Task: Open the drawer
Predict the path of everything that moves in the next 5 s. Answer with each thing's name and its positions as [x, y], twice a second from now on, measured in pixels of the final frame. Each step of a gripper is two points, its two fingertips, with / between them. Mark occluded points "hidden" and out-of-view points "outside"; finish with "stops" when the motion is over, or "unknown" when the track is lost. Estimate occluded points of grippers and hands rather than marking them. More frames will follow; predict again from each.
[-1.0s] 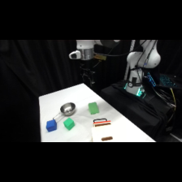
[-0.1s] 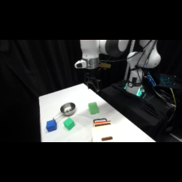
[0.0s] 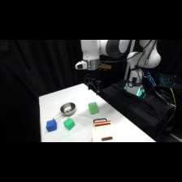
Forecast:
wooden drawer with red front and black handle: [104, 131] [104, 131] [104, 131] [104, 131] [104, 131] [104, 131] [104, 131] [104, 130] [102, 127] [99, 123] [97, 119]
gripper: [89, 89]/[97, 94] [90, 97]/[98, 102] [90, 103]/[98, 109] [92, 108]/[100, 114] [94, 112]/[102, 118] [95, 115]/[103, 121] [94, 117]/[101, 123] [92, 116]/[99, 123] [89, 114]/[96, 120] [86, 110]/[93, 116] [84, 107]/[90, 112]

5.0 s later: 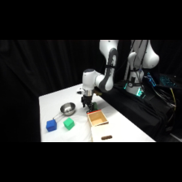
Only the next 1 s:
gripper: [84, 107]/[90, 112] [87, 102]/[93, 107] [87, 92]/[93, 96]

